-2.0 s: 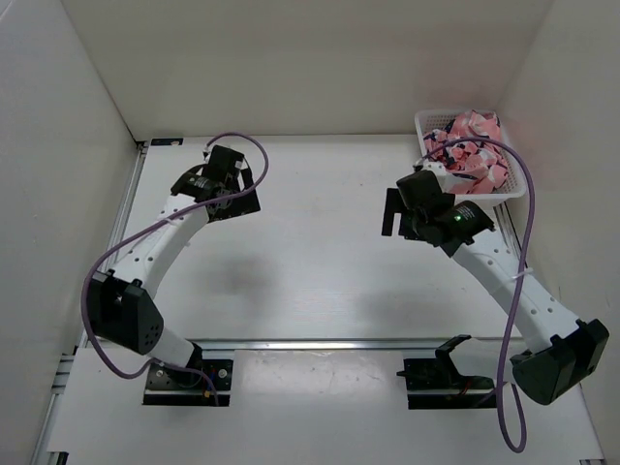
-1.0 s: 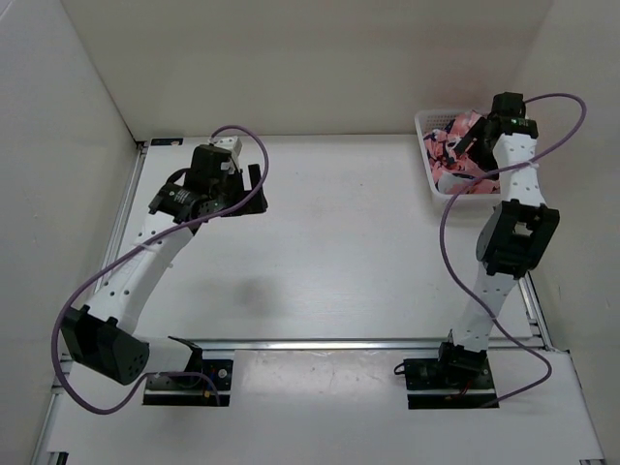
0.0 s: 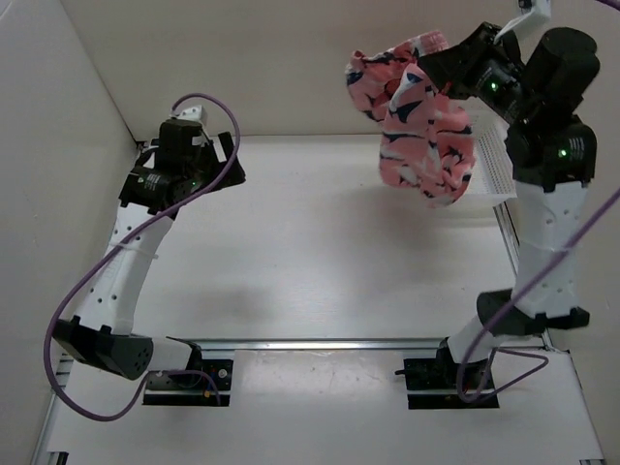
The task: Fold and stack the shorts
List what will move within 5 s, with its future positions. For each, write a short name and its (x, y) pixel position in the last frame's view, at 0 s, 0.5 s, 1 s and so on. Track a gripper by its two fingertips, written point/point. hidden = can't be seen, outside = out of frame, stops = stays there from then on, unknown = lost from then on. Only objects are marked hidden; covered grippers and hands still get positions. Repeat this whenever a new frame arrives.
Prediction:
pink shark-print shorts: (417, 121) (350, 250) (349, 252) (350, 252) (314, 189) (290, 187) (286, 208) (286, 210) (283, 206) (293, 190) (305, 219)
robot's left gripper: (208, 181)/(242, 172) (206, 187)/(237, 177) (263, 250)/(291, 246) (279, 266)/(280, 266) (245, 161)/(245, 161) (248, 201)/(266, 199) (239, 211)/(239, 211) (260, 280)/(285, 273) (278, 283)/(278, 283) (271, 228)/(271, 228) (285, 282)/(295, 282)
robot's right gripper: (420, 58)/(420, 58) (382, 235)/(401, 239) (363, 221)/(387, 224) (328, 221)/(335, 222) (323, 129)/(323, 129) (359, 180)/(386, 173) (398, 223)/(399, 223) (348, 256)/(371, 262) (358, 251)/(358, 251) (378, 203)/(378, 203) (402, 241)/(402, 241)

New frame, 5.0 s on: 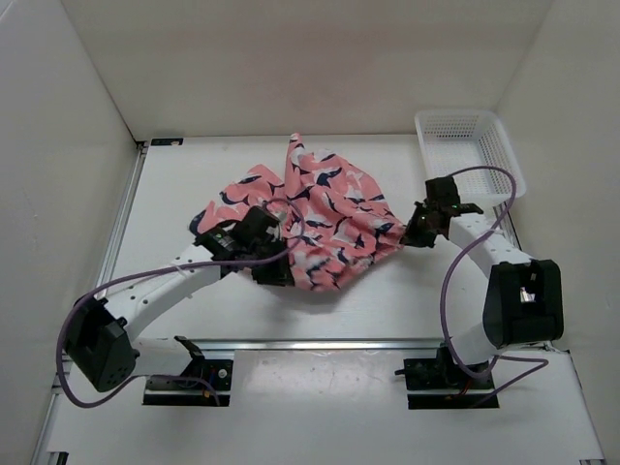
pink shark-print shorts: (305, 221) (320, 230) (321, 231) (320, 228) (317, 212) (310, 188) (325, 226) (328, 235) (316, 192) (281, 203) (278, 253)
robot's left gripper: (285, 283)/(295, 282) (243, 254)/(265, 245) (209, 279)/(231, 261) (224, 260)/(224, 260) (222, 250)/(222, 250) (221, 217)/(221, 217) (241, 269)/(241, 269) (242, 267)/(242, 267) (214, 151)/(214, 151) (114, 151)/(114, 151) (134, 111)/(134, 111)
robot's right gripper: (403, 241)/(403, 241) (384, 198)/(402, 206) (376, 285)/(392, 302) (358, 290)/(368, 303) (370, 258)/(370, 258) (388, 228)/(388, 228) (389, 283)/(405, 301) (392, 300)/(392, 300) (409, 178)/(409, 178) (431, 178)/(431, 178) (424, 184)/(424, 184)

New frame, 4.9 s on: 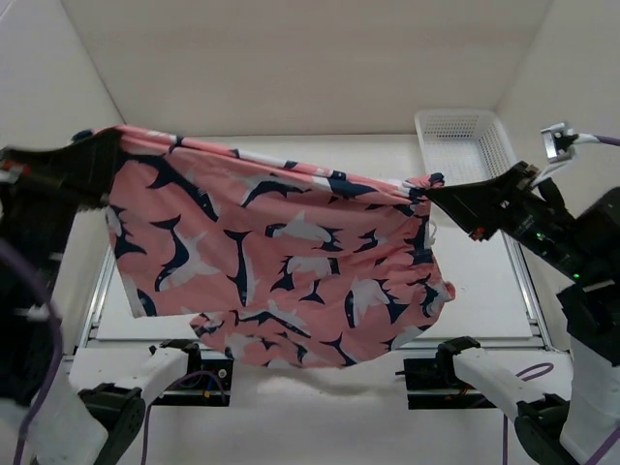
pink shark-print shorts: (276, 252) (288, 260) (290, 238) (295, 237) (309, 255) (317, 266) (320, 267) (320, 267) (322, 260) stops
robot's left gripper: (114, 122)/(114, 122) (214, 134)/(214, 134) (210, 118)/(210, 118) (221, 183)/(221, 183) (250, 261)/(250, 261) (235, 306)/(264, 295) (236, 315)/(264, 301) (252, 311)/(252, 311) (243, 254)/(243, 254) (231, 327)/(258, 315) (236, 276)/(252, 268)
robot's right gripper: (429, 186)/(429, 186) (381, 194)/(381, 194) (363, 165)/(363, 165) (378, 180)/(378, 180) (398, 208)/(398, 208) (406, 239)/(427, 252) (409, 252)/(429, 268) (411, 260)/(413, 262) (412, 257)/(412, 258) (412, 250)/(417, 257) (412, 255)/(419, 263)

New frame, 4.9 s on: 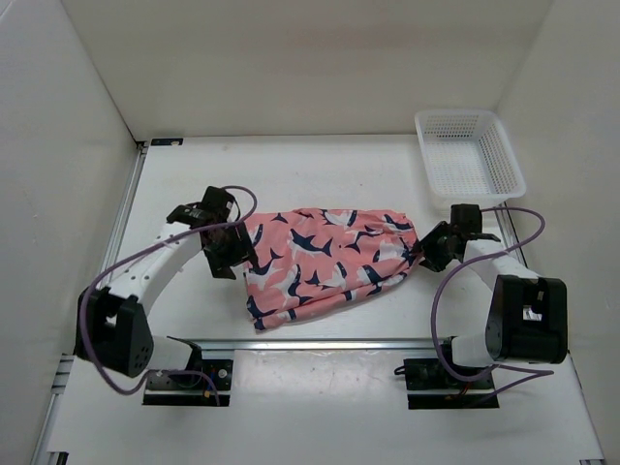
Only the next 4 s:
pink shark-print shorts: (323, 263) (324, 263) (304, 264) (294, 266) (289, 266) (287, 264) (287, 264) (294, 233) (300, 222)
robot's left gripper: (236, 277)/(257, 266) (244, 277)/(244, 277) (250, 277)/(250, 277) (250, 277)/(250, 277) (244, 269)/(245, 269) (225, 232)/(225, 232) (251, 266)/(251, 266) (266, 240)/(266, 240) (241, 196)/(268, 185)
robot's right gripper: (412, 251)/(421, 261) (416, 260)/(416, 260) (357, 214)/(357, 214) (276, 280)/(277, 280) (267, 268)/(268, 266) (281, 259)/(283, 257) (323, 278)/(323, 278) (315, 265)/(315, 265) (329, 206)/(362, 209)

